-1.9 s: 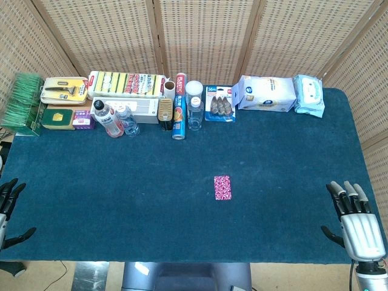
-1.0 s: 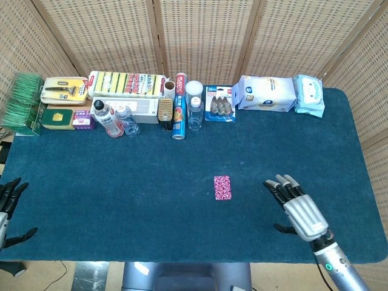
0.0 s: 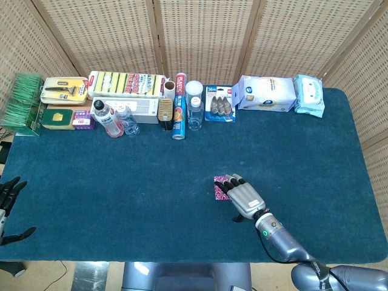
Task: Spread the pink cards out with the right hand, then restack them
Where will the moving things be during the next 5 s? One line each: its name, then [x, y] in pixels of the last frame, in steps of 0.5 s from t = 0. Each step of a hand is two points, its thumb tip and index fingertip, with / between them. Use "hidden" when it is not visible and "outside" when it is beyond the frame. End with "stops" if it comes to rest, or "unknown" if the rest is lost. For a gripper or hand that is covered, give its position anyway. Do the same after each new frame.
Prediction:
pink patterned card: [222, 188] [222, 188] [222, 189] [222, 196] [222, 199] [222, 199] [223, 199] [232, 203] [239, 207] [241, 209] [241, 209]
right robot hand: [233, 219]/[215, 182] [235, 222]/[216, 186] [235, 227]/[217, 191] [236, 236]/[215, 202] [236, 246]/[212, 210] [233, 237]/[211, 202] [235, 232]/[215, 198] [242, 231]/[224, 198] [250, 234]/[232, 201] [248, 232]/[230, 200] [238, 224]/[221, 191]

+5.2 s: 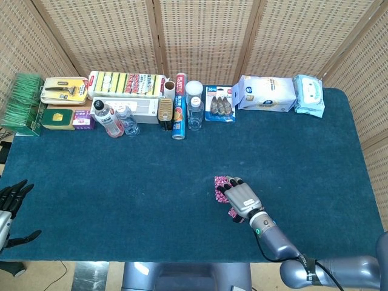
pink patterned card: [226, 191] [224, 190] [215, 191] [201, 198] stops
left robot hand: [41, 231]/[33, 185] [41, 231]/[33, 185] [41, 232]/[34, 185] [41, 232]/[34, 186] [42, 232]/[36, 186] [43, 232]/[38, 186] [44, 233]/[40, 187] stops
right robot hand: [233, 220]/[218, 188] [231, 219]/[215, 188] [219, 222]/[203, 191] [208, 227]/[189, 195] [213, 222]/[193, 192] [227, 221]/[205, 195] [246, 218]/[227, 191] [252, 215]/[232, 189] [249, 219]/[230, 196] [247, 220]/[228, 198] [247, 220]/[229, 199]

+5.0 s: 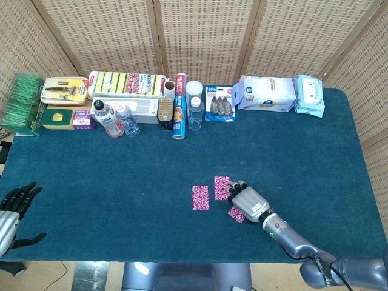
pink patterned card: [241, 209] [242, 210] [242, 212] [237, 213] [216, 207] [202, 203] [199, 199] stops
right robot hand: [247, 220]/[229, 199] [247, 222]/[228, 199] [247, 223]/[228, 199] [242, 222]/[222, 196] [220, 216]/[199, 200] [205, 210]/[186, 197] [199, 206]/[178, 196] [199, 204]/[178, 195] [201, 204]/[180, 195] [208, 199]/[187, 189] [219, 192]/[199, 180]

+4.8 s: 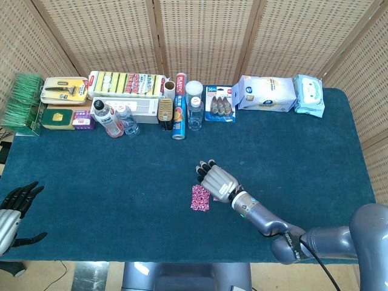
pink patterned card: [221, 189] [221, 189] [221, 189] [221, 189] [221, 189] [221, 189] [221, 189] [221, 190] [222, 190] [222, 189] [213, 195]
right robot hand: [218, 191]/[198, 179] [220, 193]/[200, 182] [222, 194]/[202, 183] [224, 193]/[204, 182] [224, 193]/[204, 182] [224, 193]/[204, 183] [224, 193]/[205, 184] [225, 194]/[205, 184] [226, 193]/[206, 184] [227, 192]/[207, 182] [219, 199]/[201, 189]

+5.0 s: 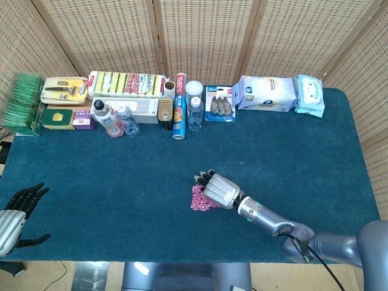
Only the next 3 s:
pink patterned card: [213, 195] [205, 200] [202, 200] stops
left robot hand: [50, 235]/[49, 189] [47, 236]/[46, 189] [46, 236]/[44, 189] [46, 236]/[44, 189] [46, 235]/[43, 188] [44, 234]/[40, 187] [41, 232]/[34, 186]
right robot hand: [219, 199]/[201, 189] [209, 205]/[191, 194] [204, 205]/[186, 194] [203, 203]/[184, 194] [204, 202]/[184, 191] [225, 183]/[204, 158] [292, 186]/[295, 149]

